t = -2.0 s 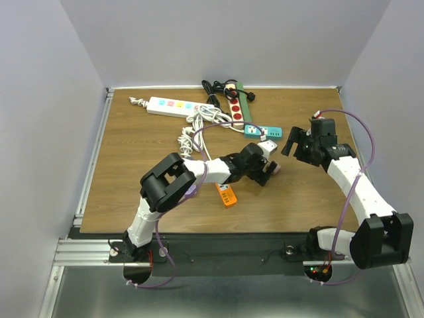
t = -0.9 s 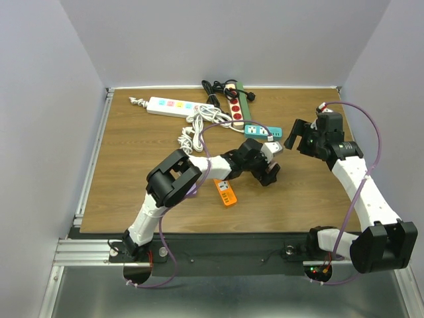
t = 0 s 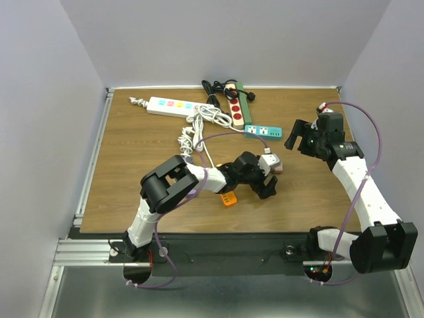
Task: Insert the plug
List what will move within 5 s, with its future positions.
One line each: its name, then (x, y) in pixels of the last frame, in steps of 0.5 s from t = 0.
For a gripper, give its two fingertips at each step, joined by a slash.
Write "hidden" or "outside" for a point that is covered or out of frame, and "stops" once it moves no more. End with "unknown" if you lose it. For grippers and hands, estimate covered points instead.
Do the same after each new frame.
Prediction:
pink plug adapter: (278, 168) (278, 168) (278, 168) (280, 170) (276, 170) (256, 173) (251, 166) (251, 163) (251, 161) (251, 158) (244, 154)
left gripper: (270, 170)/(276, 178) (270, 156)/(277, 163) (276, 160)/(282, 166) (277, 164)/(281, 169) (274, 164)/(277, 170) (250, 168)/(254, 177) (248, 163)/(252, 173) (247, 161)/(252, 171) (246, 161)/(252, 172) (242, 165)/(250, 177) (209, 148)/(216, 160)
right gripper: (287, 148)/(300, 152) (288, 149)/(301, 152) (288, 149)/(301, 152) (289, 149)/(302, 152) (288, 149)/(301, 152) (267, 152)/(283, 158) (250, 164)/(260, 168) (250, 164)/(256, 168) (250, 163)/(255, 167) (250, 157)/(253, 162) (243, 154)/(246, 158)

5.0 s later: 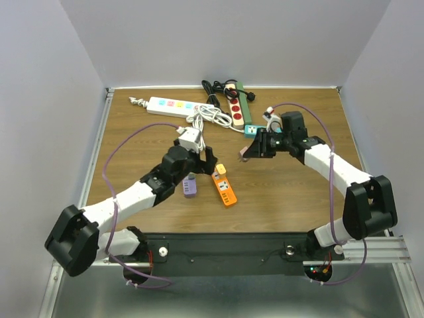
pink plug adapter: (244, 154) (232, 170) (229, 178) (229, 180) hidden hidden hidden hidden hidden hidden hidden
orange power strip: (224, 187) (224, 187) (224, 187) (224, 187) (224, 187) (225, 187) (223, 187) (218, 186) (212, 186) (206, 186) (196, 191)
purple power strip: (189, 177) (189, 177) (189, 177) (189, 177) (189, 177) (189, 177) (189, 177) (188, 177) (188, 177) (184, 177) (175, 177)
left gripper: (209, 148)/(216, 160) (178, 133)/(189, 149) (171, 130)/(183, 147) (171, 130)/(183, 147) (171, 130)/(184, 147) (171, 130)/(184, 147) (171, 130)/(184, 147) (170, 130)/(182, 147) (170, 130)/(182, 146) (169, 129)/(182, 146) (168, 127)/(183, 143)
right gripper: (243, 154)/(246, 158) (230, 170)/(234, 175) (226, 179)/(232, 182) (225, 180)/(231, 184) (224, 183)/(231, 187) (224, 184)/(231, 188) (222, 184)/(229, 188) (218, 185)/(225, 189) (212, 184)/(219, 189) (206, 186)/(213, 190) (196, 190)/(203, 194)

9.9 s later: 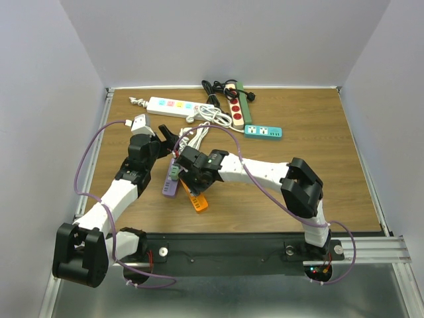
orange power strip: (194, 192) (194, 192) (193, 192) (194, 187) (195, 182) (195, 182) (193, 180) (191, 178) (188, 177) stops
purple power strip: (173, 178) (173, 178) (173, 178) (172, 177) (170, 177) (170, 177) (168, 176) (164, 175) (161, 173) stops
left gripper: (162, 126)/(178, 138) (161, 125)/(178, 138) (161, 125)/(178, 138) (165, 129)/(181, 143) (170, 132)/(184, 147) (168, 133)/(182, 148) (163, 133)/(178, 148) (157, 131)/(173, 147) (158, 136)/(173, 153) (158, 142)/(172, 161) (159, 142)/(172, 161)
right gripper: (189, 191)/(200, 191) (189, 190)/(199, 191) (189, 189)/(199, 191) (191, 183)/(200, 185) (192, 178)/(200, 179) (191, 180)/(200, 181) (190, 180)/(198, 181) (188, 178)/(196, 179) (186, 177)/(194, 178) stops

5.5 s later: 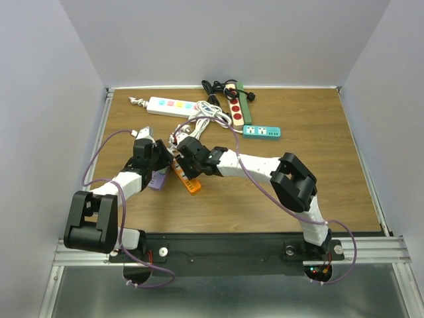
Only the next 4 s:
orange power strip: (186, 176) (184, 175) (184, 175) (184, 175) (186, 175) (191, 176) (197, 180) stops
left gripper: (160, 140)/(172, 158) (158, 139)/(171, 157) (159, 138)/(171, 157) (159, 137)/(171, 156) (159, 137)/(171, 157) (159, 138)/(172, 157) (156, 136)/(171, 154) (146, 127)/(161, 142) (136, 121)/(152, 134)
right gripper: (185, 176)/(193, 177) (184, 174)/(191, 175) (183, 174)/(191, 176) (182, 173)/(190, 175) (182, 178)/(193, 176) (186, 185)/(202, 178) (200, 183)/(217, 175) (234, 163)/(247, 159) (275, 142)/(287, 144)

